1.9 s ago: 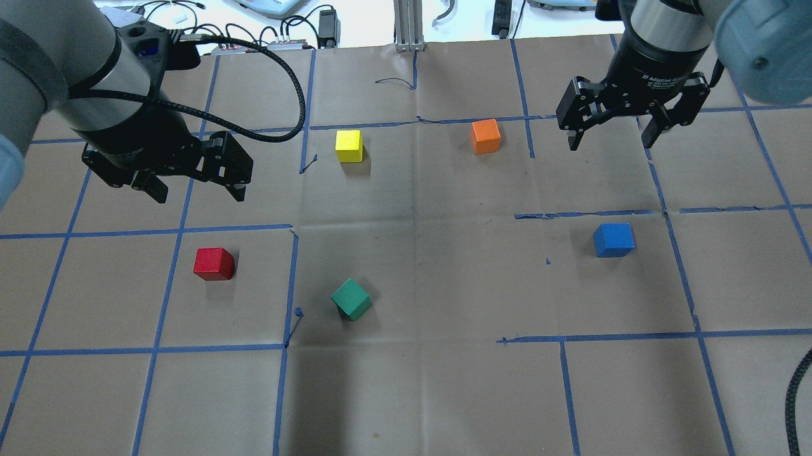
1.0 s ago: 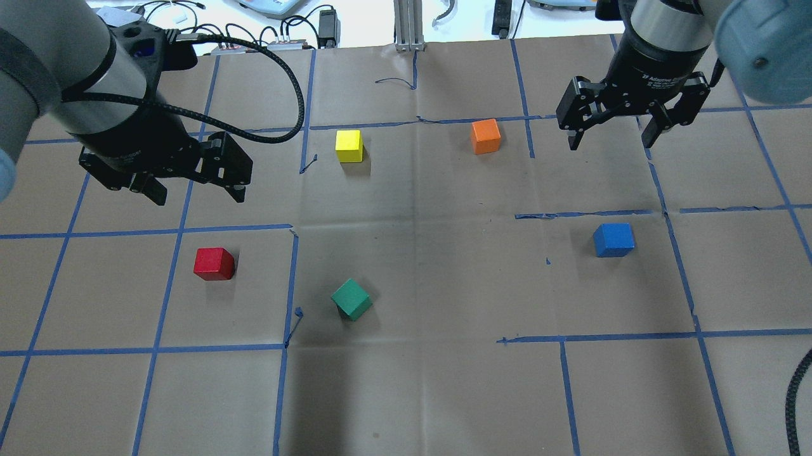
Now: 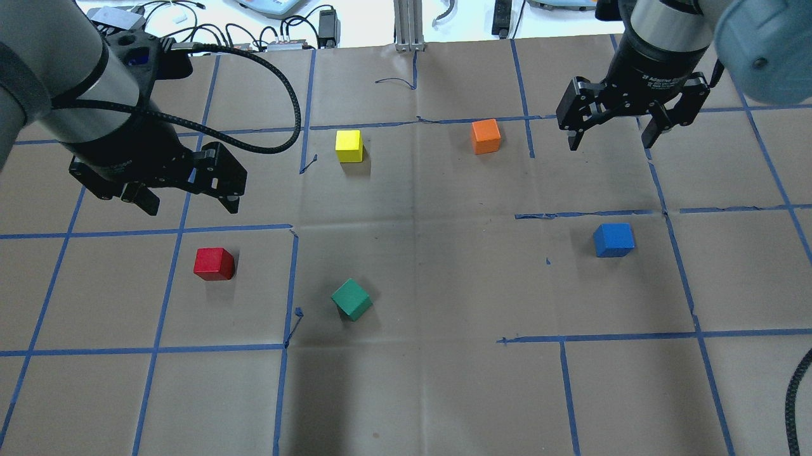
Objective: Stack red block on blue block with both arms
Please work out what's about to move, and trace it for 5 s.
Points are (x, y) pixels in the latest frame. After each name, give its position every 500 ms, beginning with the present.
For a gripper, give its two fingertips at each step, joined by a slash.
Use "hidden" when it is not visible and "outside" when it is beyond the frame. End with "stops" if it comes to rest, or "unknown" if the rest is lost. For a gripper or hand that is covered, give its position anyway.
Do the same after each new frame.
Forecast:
red block: (214, 263) (214, 263) (214, 263) (214, 263) (214, 263) (214, 263) (214, 263) (214, 263) (235, 242) (300, 209) (401, 193)
robot's left gripper: (160, 210)/(233, 208) (149, 222)/(214, 225) (142, 240)/(196, 243) (164, 239)/(210, 245) (180, 240)/(224, 244) (190, 255)/(233, 256) (195, 262)/(237, 262) (202, 262)/(231, 261) (205, 247)/(232, 244) (282, 209)/(310, 206) (390, 188)/(417, 187)

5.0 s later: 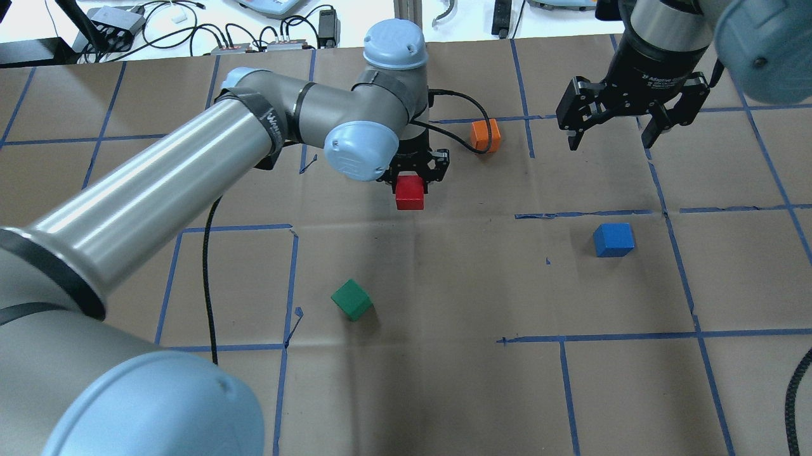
red block: (410, 193) (421, 209) stops
robot's left gripper: (394, 190)/(421, 189) (409, 206)/(434, 207) (410, 208)/(436, 209) (400, 197)/(445, 197) (352, 169)/(405, 168) (209, 162)/(272, 167) (147, 194)/(211, 198) (152, 177)/(216, 184) (173, 177)/(237, 191) stops
robot's right gripper: (574, 145)/(642, 143) (574, 145)/(642, 143) (575, 145)/(642, 143) (576, 145)/(644, 143) (577, 143)/(646, 142) (569, 141)/(637, 140) (486, 141)/(545, 145) (414, 164)/(468, 166) (393, 189)/(440, 188) (400, 207)/(444, 207) (405, 205)/(449, 207)

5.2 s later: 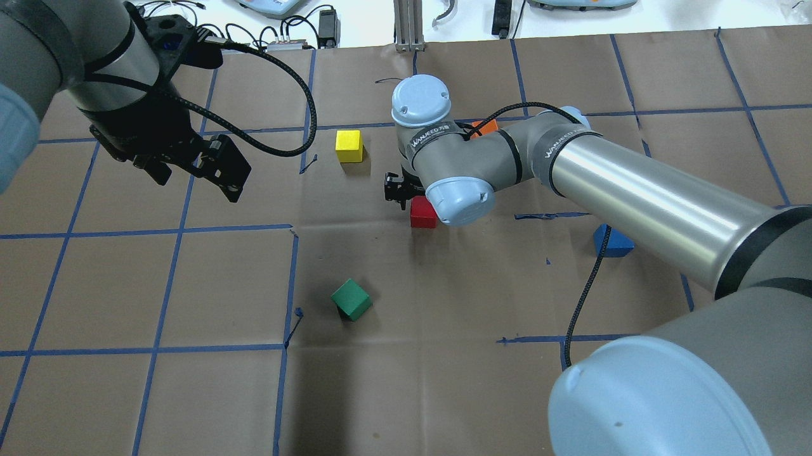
red block: (424, 212) (425, 212) (427, 200) (441, 177) (490, 161) (585, 175) (633, 193) (634, 205) (635, 217) (632, 222) (627, 224)
robot's left gripper: (170, 182)/(235, 197) (170, 182)/(235, 197) (170, 182)/(235, 197) (169, 182)/(234, 197) (167, 181)/(232, 197) (181, 192)/(244, 207) (188, 196)/(250, 209) (183, 195)/(246, 209) stops
robot's right gripper: (408, 204)/(450, 206) (414, 206)/(442, 207) (415, 197)/(441, 199) (421, 172)/(450, 173) (472, 151)/(504, 153) (565, 166)/(600, 166) (640, 195)/(676, 194) (632, 213)/(665, 212) (622, 214)/(653, 212) (615, 222)/(645, 221) (612, 221)/(642, 219)

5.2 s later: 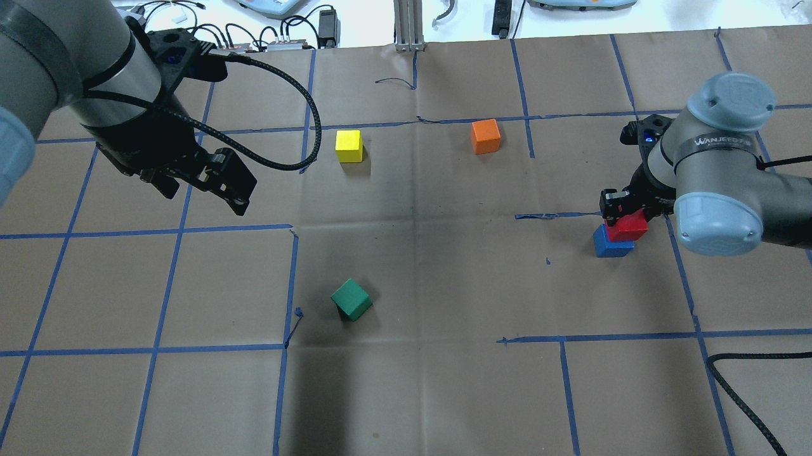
robot's left gripper: (177, 195)/(242, 210) (177, 196)/(241, 210) (177, 196)/(242, 211) (177, 196)/(242, 211) (178, 196)/(242, 211) (177, 197)/(241, 211) (173, 203)/(239, 218) (177, 217)/(242, 231) stops
robot's right gripper: (612, 219)/(641, 218) (607, 218)/(636, 217) (609, 219)/(638, 217) (609, 221)/(638, 219) (610, 224)/(639, 222) (611, 224)/(640, 224) (612, 224)/(641, 224) (607, 222)/(654, 221) (618, 210)/(672, 208) (623, 176)/(685, 173) (599, 151)/(668, 149)

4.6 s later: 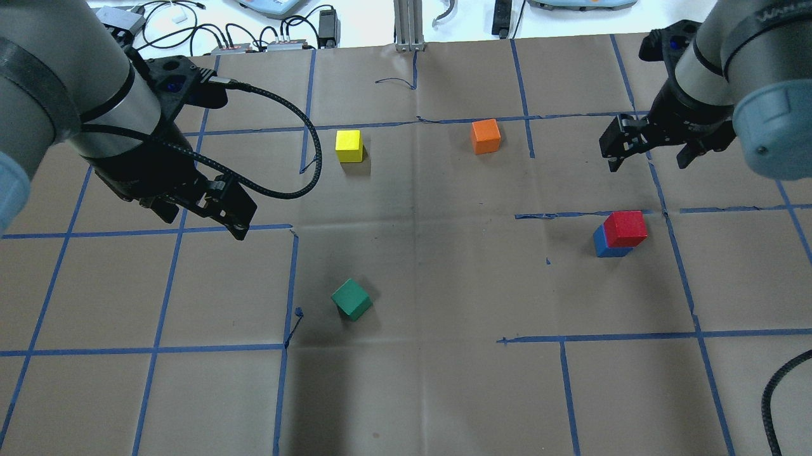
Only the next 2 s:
robot's right gripper: (614, 165)/(678, 162) (593, 153)/(663, 150) (587, 142)/(657, 140) (580, 142)/(649, 137) (580, 145)/(649, 139)

